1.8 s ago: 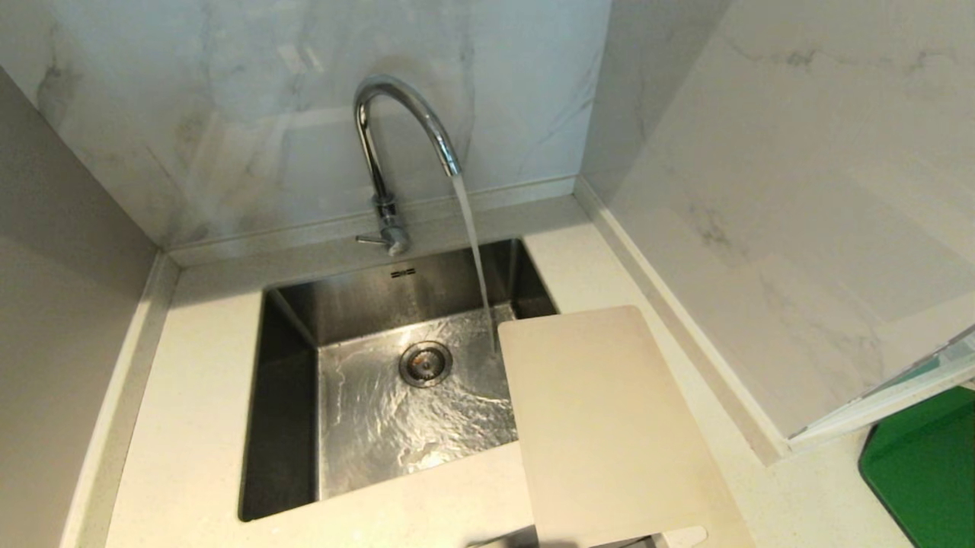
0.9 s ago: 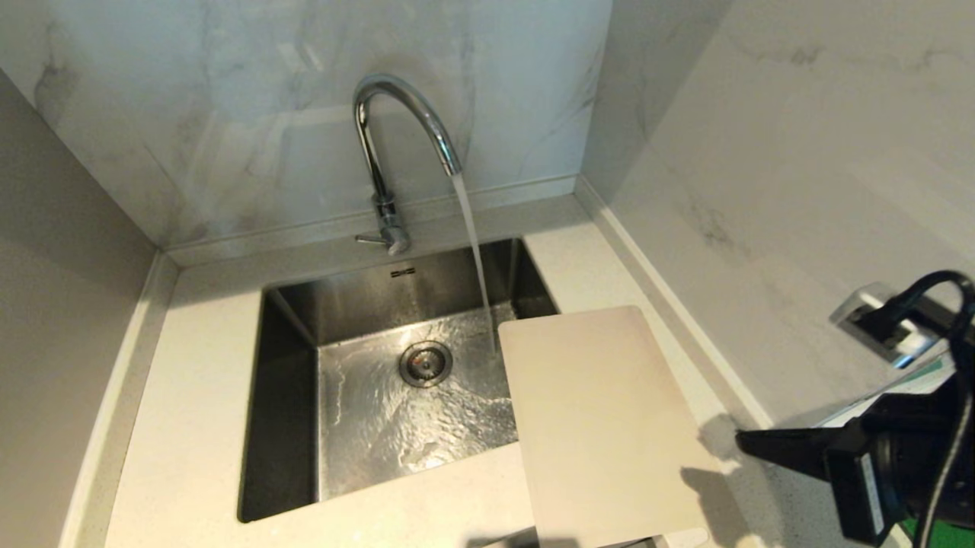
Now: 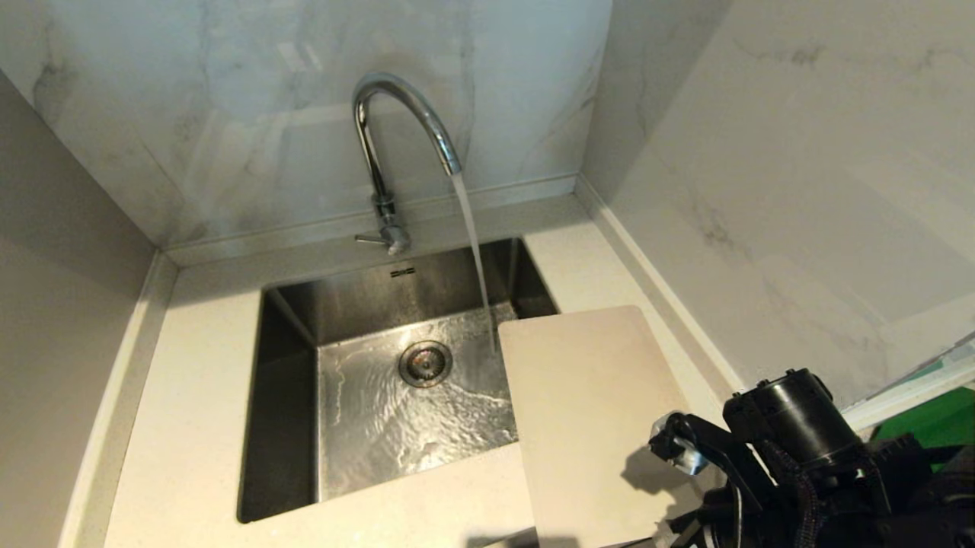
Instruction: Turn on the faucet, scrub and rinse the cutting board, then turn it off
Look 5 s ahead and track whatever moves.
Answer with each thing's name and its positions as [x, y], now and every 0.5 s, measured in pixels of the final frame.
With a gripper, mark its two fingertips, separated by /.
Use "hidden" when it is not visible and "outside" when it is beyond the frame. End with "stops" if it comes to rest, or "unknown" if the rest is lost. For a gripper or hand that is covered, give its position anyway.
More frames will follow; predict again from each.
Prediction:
robot's right gripper: outside/[678, 531] outside outside outside outside outside outside outside/[647, 542] outside/[652, 543] outside outside

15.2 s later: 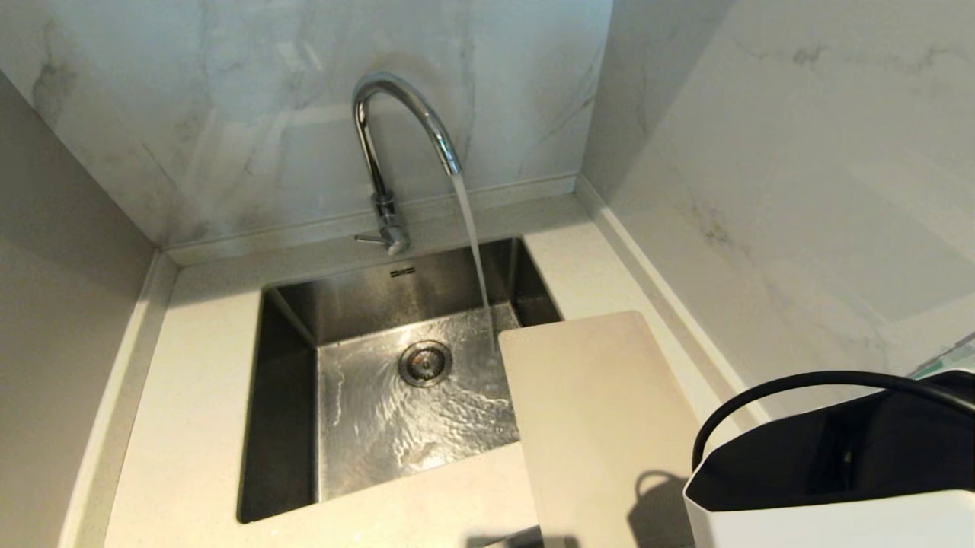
beige cutting board: [609, 446] [615, 465] [638, 479] [638, 477] [635, 469] [634, 462] [635, 457] [637, 453] [641, 449] [644, 443] [651, 446]
robot's right gripper: outside outside outside outside outside outside outside outside outside/[667, 546] outside/[667, 537] [677, 546]/[678, 535]

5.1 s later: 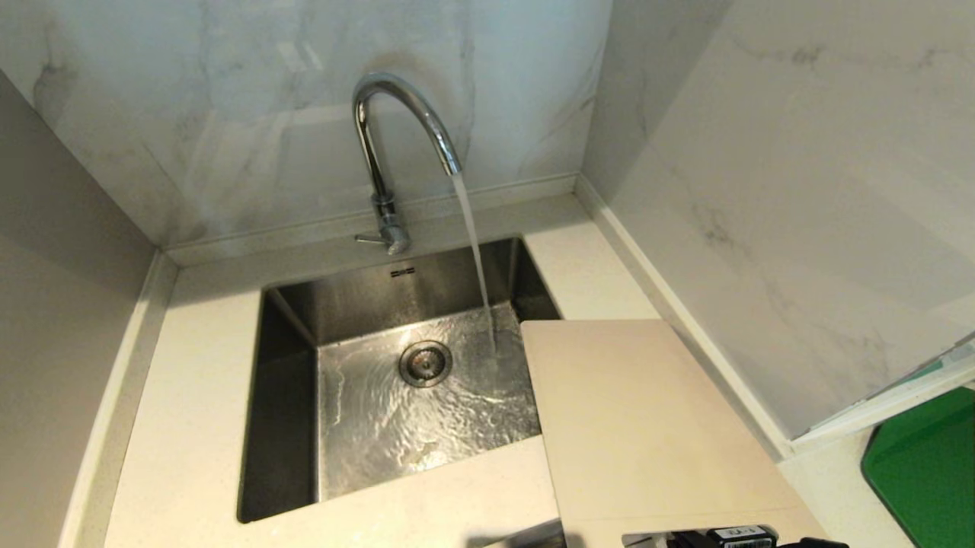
beige cutting board: [652, 446] [656, 439] [659, 432] [659, 423] [657, 416] [642, 417] [598, 441] [545, 447] [494, 443] [448, 439] [423, 432]
robot's right gripper: [678, 546]/[679, 534] [688, 521]/[688, 511] [690, 495]/[688, 485] [700, 485]/[699, 475] [701, 467]/[699, 457] [696, 475]/[694, 465] [668, 504]/[665, 493] [639, 492]/[636, 480] [577, 479]/[574, 467] [527, 459]/[523, 448] [509, 463]/[503, 454]

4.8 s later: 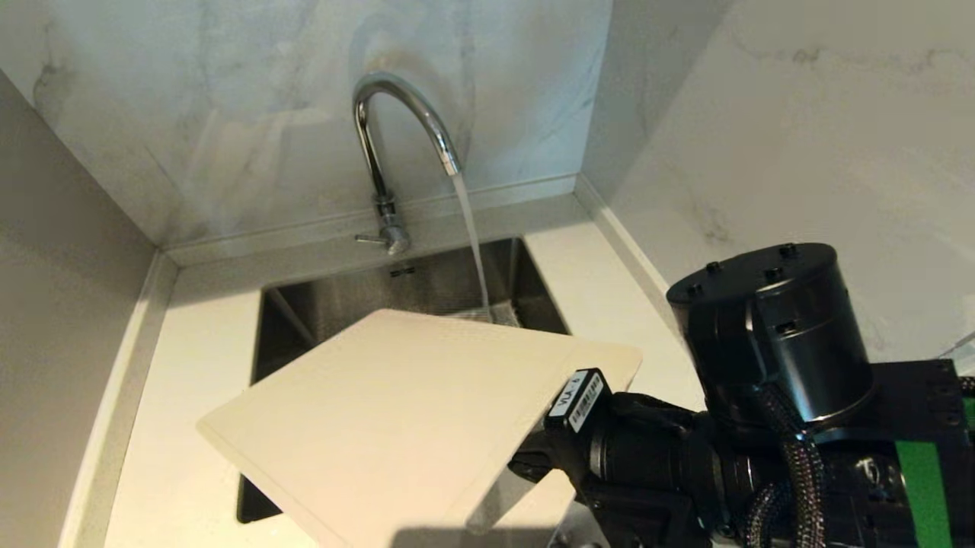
beige cutting board: [422, 437] [425, 424] [427, 411] [427, 397] [419, 382] [418, 369] [423, 354] [429, 345] [428, 339] [446, 339] [461, 330]
robot's right gripper: [513, 461]/[507, 451] [512, 423]/[506, 416] [524, 410]/[516, 405] [507, 385]/[500, 382] [489, 372]/[482, 369] [480, 365]/[474, 362] [488, 346]/[482, 344] [490, 339]/[485, 337] [490, 335]/[485, 333] [502, 334]/[497, 332] [520, 325]/[515, 323]

